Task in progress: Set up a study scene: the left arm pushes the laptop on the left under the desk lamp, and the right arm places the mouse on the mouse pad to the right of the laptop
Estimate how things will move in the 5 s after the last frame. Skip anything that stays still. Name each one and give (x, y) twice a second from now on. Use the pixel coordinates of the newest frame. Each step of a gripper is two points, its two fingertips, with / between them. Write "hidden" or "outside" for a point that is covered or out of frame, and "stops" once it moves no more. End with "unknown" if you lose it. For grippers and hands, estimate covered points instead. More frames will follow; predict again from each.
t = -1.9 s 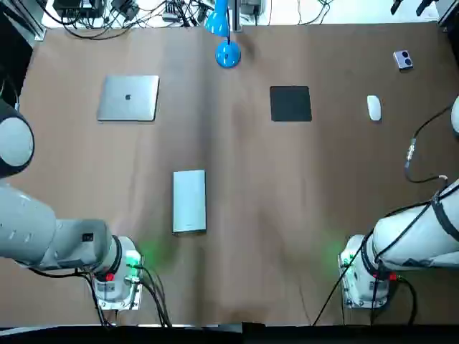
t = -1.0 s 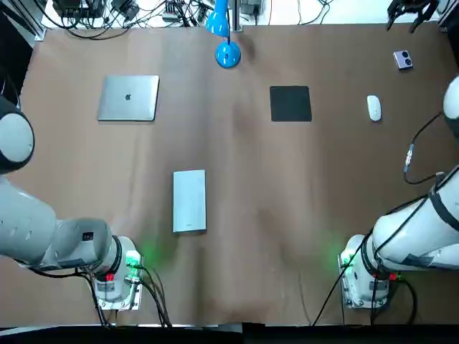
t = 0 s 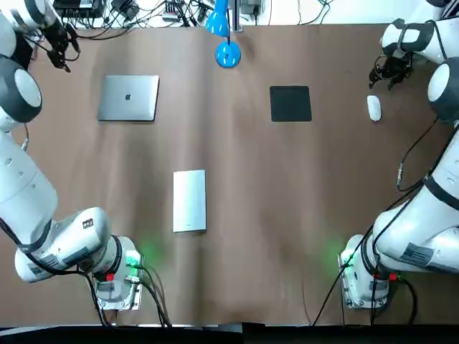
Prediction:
silver laptop: (128, 98) (128, 98) (128, 98) (128, 98) (132, 97) (141, 96) (156, 95) (167, 97) (182, 100) (195, 103) (204, 104)
white computer mouse: (374, 107) (374, 107) (374, 107) (374, 107) (374, 107) (373, 101) (367, 85) (339, 80) (307, 86) (293, 98) (290, 102)
left gripper: (70, 72)/(79, 52) (81, 86)/(87, 67) (92, 101)/(95, 82) (97, 107)/(100, 88) (103, 109)/(105, 89) (112, 107)/(115, 86) (127, 106)/(130, 86) (138, 109)/(140, 89) (153, 113)/(155, 92) (164, 113)/(167, 93) (173, 114)/(176, 94)
right gripper: (370, 87)/(389, 89) (368, 97)/(386, 99) (365, 107)/(383, 109) (366, 108)/(382, 109) (367, 107)/(382, 108) (366, 100)/(381, 101) (359, 83)/(374, 85) (332, 77)/(347, 78) (300, 84)/(315, 85) (287, 96)/(301, 97) (283, 98)/(298, 100)

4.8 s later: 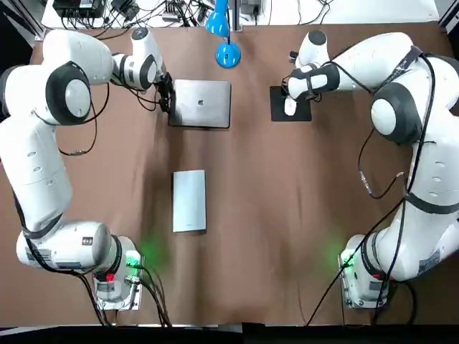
silver laptop: (200, 104) (209, 104) (218, 105) (227, 105) (232, 105) stops
left gripper: (170, 114)/(173, 94) (179, 115)/(181, 95) (187, 116)/(190, 95) (196, 117)/(198, 96) (199, 115)/(201, 96) (187, 106)/(190, 89) (160, 90)/(167, 73) (127, 68)/(143, 55) (88, 38)/(110, 31) outside outside
right gripper: (284, 100)/(298, 101) (281, 96)/(300, 98) (306, 67)/(326, 69) (336, 36)/(358, 38) (370, 12)/(395, 14) (383, 7)/(409, 9) (386, 8)/(412, 10) (385, 7)/(411, 8) stops

